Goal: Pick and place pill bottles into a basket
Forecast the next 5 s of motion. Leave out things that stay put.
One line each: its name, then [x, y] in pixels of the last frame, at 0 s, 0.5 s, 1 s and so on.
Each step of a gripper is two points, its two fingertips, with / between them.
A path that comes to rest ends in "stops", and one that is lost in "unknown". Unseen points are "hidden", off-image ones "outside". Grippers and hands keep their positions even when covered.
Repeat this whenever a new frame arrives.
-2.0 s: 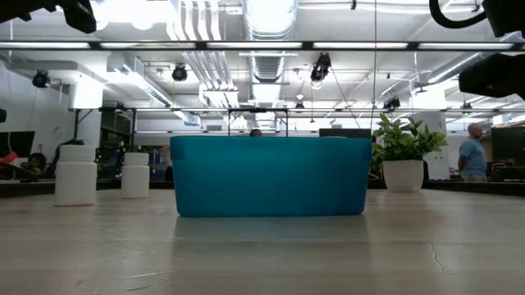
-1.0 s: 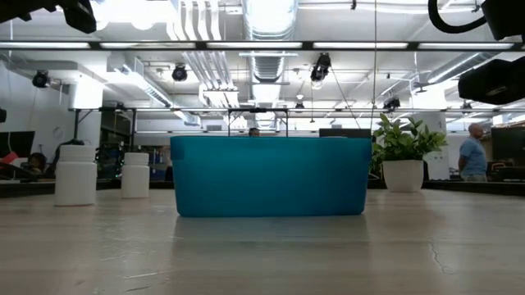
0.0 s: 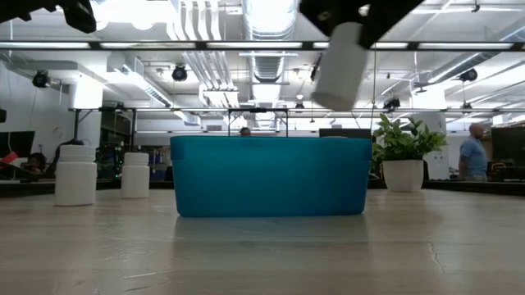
white pill bottle: [342, 67] [292, 110] [278, 153] [281, 165] [282, 170] stops
robot's right gripper: [359, 48]/[336, 57] [306, 96]/[287, 99] [292, 138]/[275, 139] [297, 149]/[278, 150] [303, 148]/[275, 150] [293, 111]/[267, 116] [263, 59]/[249, 65] outside outside outside outside

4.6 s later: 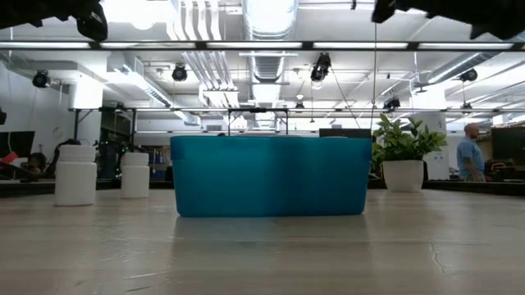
robot's left gripper: outside outside outside outside outside outside outside outside outside outside [8, 63]/outside
robot's right gripper: outside outside outside [420, 4]/[420, 4] [416, 19]/[416, 19] [412, 28]/[412, 28] [412, 28]/[412, 28] [412, 30]/[412, 30] stops

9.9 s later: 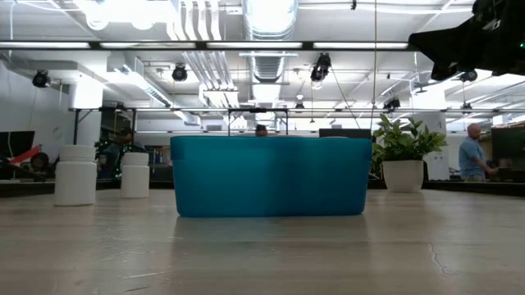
white pill bottle: hidden hidden hidden hidden [93, 70] [158, 80] [223, 90] [258, 111] [270, 133] [274, 161] [279, 169]
robot's left gripper: outside outside outside outside [117, 56]/[88, 43] [182, 59]/[165, 49] [235, 79]/[220, 73] [267, 98]/[255, 94] [276, 120]/[264, 117] [279, 148]/[268, 148] [282, 151]/[268, 151]

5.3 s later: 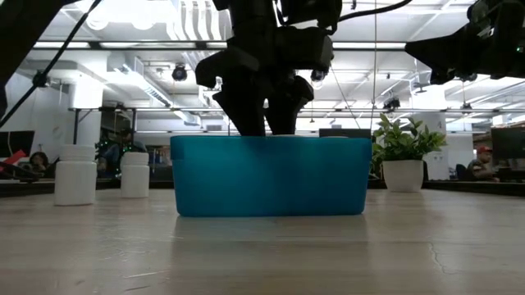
robot's left gripper: [286, 151]/[262, 152] [273, 134]/[249, 131] [248, 88]/[225, 78] [200, 95]/[194, 92] [134, 100]/[130, 99] [118, 99]/[110, 95] [103, 120]/[82, 111] [96, 141]/[74, 133] [94, 150]/[72, 144] [97, 165]/[75, 161] [95, 159]/[79, 155]

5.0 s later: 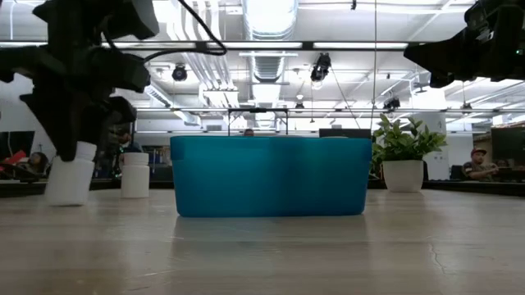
white pill bottle: [71, 174] [120, 144] [169, 114] [196, 117] [208, 142] [216, 166] hidden hidden hidden hidden hidden
robot's left gripper: [95, 159]/[79, 155] [136, 104]/[122, 95] [185, 83]/[172, 75] [215, 98]/[203, 93] [228, 106]/[216, 101] [229, 148]/[217, 147] [237, 140]/[215, 139] [221, 120]/[199, 119] [203, 108]/[183, 106] [173, 138]/[157, 139] [165, 146]/[150, 146]

